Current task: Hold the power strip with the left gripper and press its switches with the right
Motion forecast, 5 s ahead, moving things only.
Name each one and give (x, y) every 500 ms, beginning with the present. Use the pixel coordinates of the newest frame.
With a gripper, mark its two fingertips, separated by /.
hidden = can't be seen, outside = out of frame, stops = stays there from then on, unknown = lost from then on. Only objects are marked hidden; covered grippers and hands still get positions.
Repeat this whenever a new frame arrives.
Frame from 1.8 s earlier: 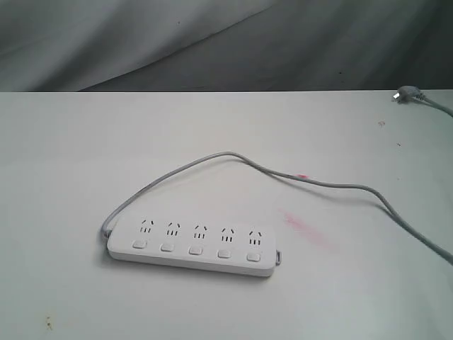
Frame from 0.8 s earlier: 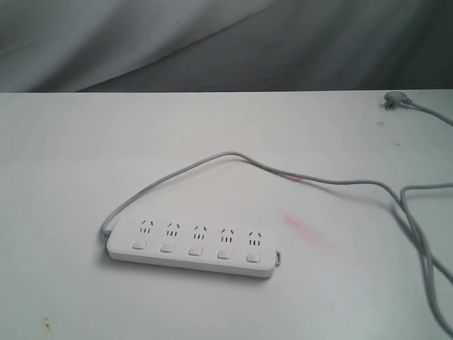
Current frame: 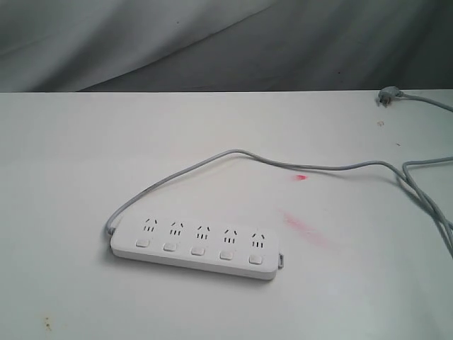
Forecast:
robot's left gripper: outside outside outside (39, 161)/(39, 162) (118, 204)/(94, 247) (136, 199)/(116, 242) (140, 207)/(116, 253) (142, 216)/(121, 260) (141, 218)/(124, 255) stops

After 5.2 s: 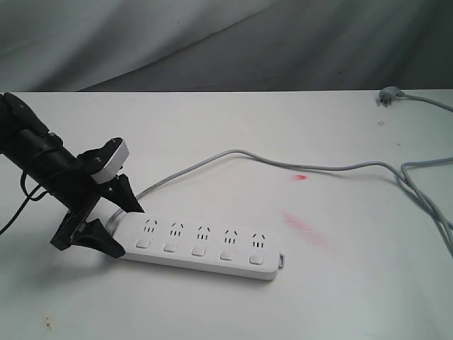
robot's right gripper: outside outside outside outside (339, 39)/(339, 39) (198, 162)/(218, 136) (145, 206)/(159, 171) (123, 234)/(137, 196) (134, 237)/(147, 199) (138, 245)/(151, 207) (141, 249)/(154, 211)

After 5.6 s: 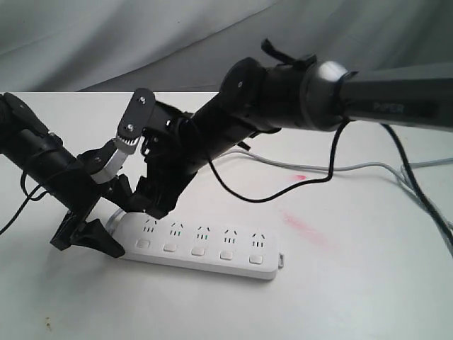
robot's right gripper: (132, 207)/(148, 167) (159, 238)/(173, 198) (163, 246)/(179, 208) (170, 247)/(186, 209) (173, 251)/(188, 213) (173, 235)/(187, 195) (190, 232)/(205, 193) (194, 248)/(209, 210) (195, 253)/(211, 216) (194, 227)/(212, 189) (211, 228)/(228, 187)

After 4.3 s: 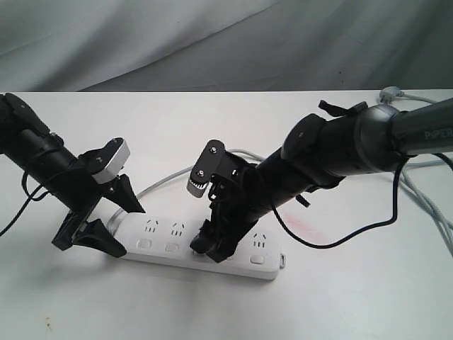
robot's right gripper: (198, 253)/(214, 216) (193, 204)/(211, 163) (219, 242)/(236, 202) (220, 253)/(237, 213) (222, 257)/(239, 218) (221, 223)/(241, 183) (254, 235)/(274, 198) (254, 255)/(274, 219) (250, 254)/(272, 220) (302, 52)/(349, 22) outside

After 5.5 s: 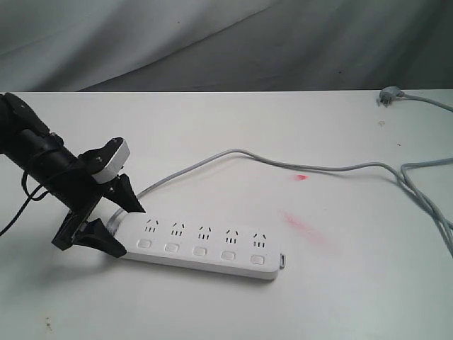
robot's left gripper: (142, 217)/(125, 254) (142, 217)/(125, 254) (142, 217)/(125, 254) (142, 217)/(125, 254) (142, 217)/(125, 254) (142, 217)/(125, 254) (142, 217)/(125, 254) (142, 217)/(125, 254) (142, 217)/(125, 254) (142, 217)/(125, 254) (145, 197)/(130, 244)
robot's right gripper: outside outside (452, 155)/(452, 155) outside outside outside outside stops

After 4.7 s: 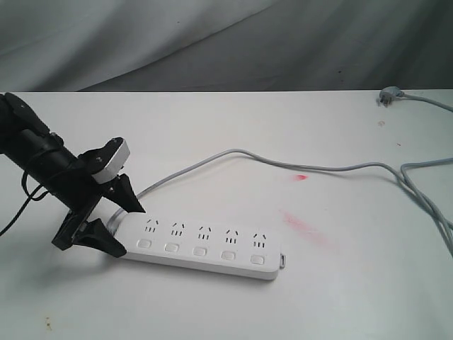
robot's left gripper: (142, 217)/(125, 254) (139, 157)/(138, 200) (107, 62)/(107, 63) outside outside outside outside outside outside stops

